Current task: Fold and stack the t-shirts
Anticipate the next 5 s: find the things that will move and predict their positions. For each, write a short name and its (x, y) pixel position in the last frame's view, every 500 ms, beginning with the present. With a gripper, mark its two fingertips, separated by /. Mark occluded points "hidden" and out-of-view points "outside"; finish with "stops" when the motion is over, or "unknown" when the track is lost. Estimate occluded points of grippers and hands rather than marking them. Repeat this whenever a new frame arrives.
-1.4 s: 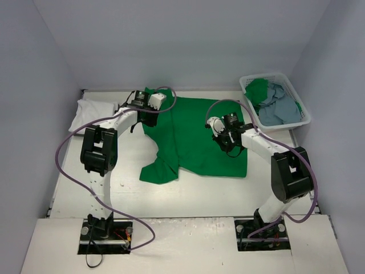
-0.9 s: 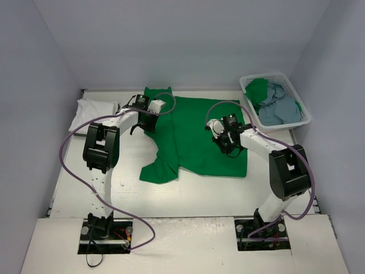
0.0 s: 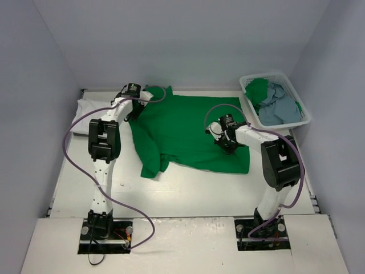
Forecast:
left gripper: (132, 119)/(135, 119) (129, 122)/(134, 123) (127, 124)/(134, 126) (127, 130)/(136, 131) (133, 141)/(142, 141) (139, 152)/(148, 150) (145, 173)/(153, 165) (149, 181)/(156, 170) (155, 177)/(160, 170) (157, 178)/(159, 174) (158, 172)/(160, 170)
right gripper: (226, 153)/(229, 154) (226, 148)/(234, 154) (227, 142)/(240, 153) (229, 142)/(245, 155) (231, 152)/(247, 161) (234, 162)/(250, 168) (235, 164)/(251, 170) (235, 165)/(251, 170) (237, 165)/(251, 170) (237, 166)/(251, 170) (240, 166)/(249, 169)

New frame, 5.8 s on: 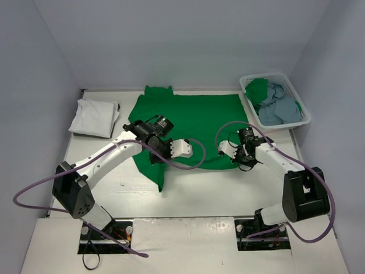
green t-shirt: (188, 133) (187, 135) (187, 135) (187, 135) (187, 135) (187, 135) (187, 135) (187, 134) (187, 131) (188, 127) (188, 125)
left gripper: (159, 164)/(162, 162) (167, 173)/(180, 159) (162, 185)/(176, 171) (160, 196)/(174, 183) (167, 198)/(179, 187) (169, 193)/(175, 189) (163, 190)/(166, 188) (155, 181)/(158, 179) (149, 164)/(152, 162) (145, 145)/(148, 144) (142, 134)/(145, 133)
right gripper: (244, 164)/(247, 166) (245, 161)/(248, 162) (244, 163)/(248, 164) (244, 163)/(248, 164) (244, 163)/(248, 164) (244, 163)/(248, 164) (245, 162)/(249, 163) (246, 159)/(250, 160) (246, 153)/(249, 154) (244, 143)/(247, 144) (243, 135)/(246, 136)

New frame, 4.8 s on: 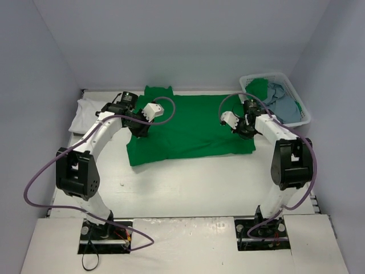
green t-shirt: (188, 126) (188, 123) (188, 121) (188, 120) (188, 120) (188, 120) (188, 120) (188, 121) (187, 126) (185, 138) (185, 143)
left gripper: (143, 137)/(146, 136) (141, 129)/(144, 128) (140, 123)/(143, 122) (140, 123)/(143, 122) (139, 124)/(143, 123) (138, 125)/(141, 124) (141, 131)/(144, 130) (150, 141)/(153, 140) (148, 147)/(151, 146) (143, 160)/(146, 158) (141, 147)/(146, 141)
right gripper: (243, 138)/(246, 139) (242, 131)/(246, 132) (241, 126)/(244, 127) (239, 126)/(243, 127) (237, 123)/(240, 124) (232, 124)/(236, 125) (228, 132)/(231, 133) (228, 139)/(231, 141) (227, 148)/(230, 149) (225, 161)/(229, 162) (216, 137)/(231, 151)

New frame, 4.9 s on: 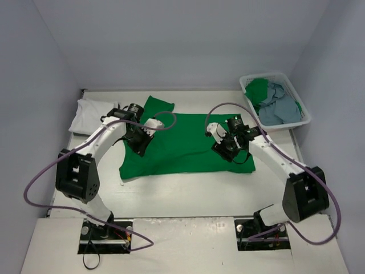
left gripper: (141, 156)/(144, 155) (141, 124)/(153, 109) (140, 113)/(151, 97) (141, 113)/(152, 97) (142, 113)/(153, 98) (147, 113)/(155, 101) (151, 112)/(156, 104) (151, 111)/(155, 108) (150, 109)/(153, 108) stops
right gripper: (213, 148)/(230, 162) (222, 109)/(234, 126) (227, 99)/(237, 116) (228, 102)/(235, 118) (233, 103)/(238, 120) (234, 105)/(239, 120) (235, 108)/(239, 120) (234, 113)/(238, 121) (235, 119)/(237, 122) stops

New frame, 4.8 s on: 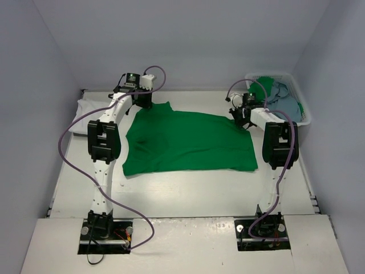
green t-shirt: (188, 142) (188, 142) (188, 142) (188, 146) (188, 152) (188, 155) (187, 156) (187, 156) (185, 152) (181, 152) (180, 157)
left gripper: (148, 108)/(151, 107) (149, 110)/(152, 109) (150, 112)/(154, 110) (147, 126)/(151, 124) (143, 144)/(147, 142) (142, 156)/(146, 154) (143, 159)/(147, 157) (145, 156)/(148, 154) (147, 147)/(150, 146) (152, 126)/(155, 125) (165, 121)/(168, 120)
right gripper: (236, 123)/(238, 125) (235, 122)/(238, 124) (235, 121)/(237, 123) (236, 128)/(239, 130) (238, 138)/(241, 140) (239, 148)/(242, 150) (238, 154)/(242, 156) (236, 157)/(239, 158) (231, 158)/(234, 159) (209, 173)/(212, 174) (188, 186)/(192, 186)

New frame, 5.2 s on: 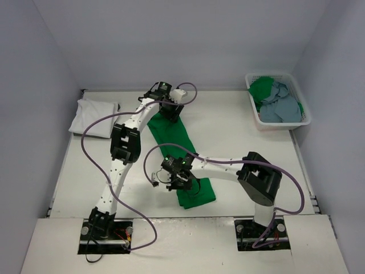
green t-shirt: (181, 159) (181, 156) (182, 153) (182, 153) (182, 153) (182, 152) (180, 148) (179, 143) (178, 137) (177, 134) (175, 131)
left gripper: (173, 122)/(176, 121) (173, 119)/(182, 109) (173, 115)/(187, 96) (152, 126)/(166, 106) (141, 137)/(154, 115) (133, 144)/(145, 121) stops
right gripper: (180, 189)/(184, 190) (176, 184)/(189, 186) (173, 179)/(194, 183) (180, 195)/(202, 196) (180, 205)/(201, 203) (181, 209)/(198, 206) (182, 202)/(191, 200) (182, 182)/(187, 181) (182, 155)/(186, 154) (180, 142)/(184, 142) (174, 139)/(185, 138)

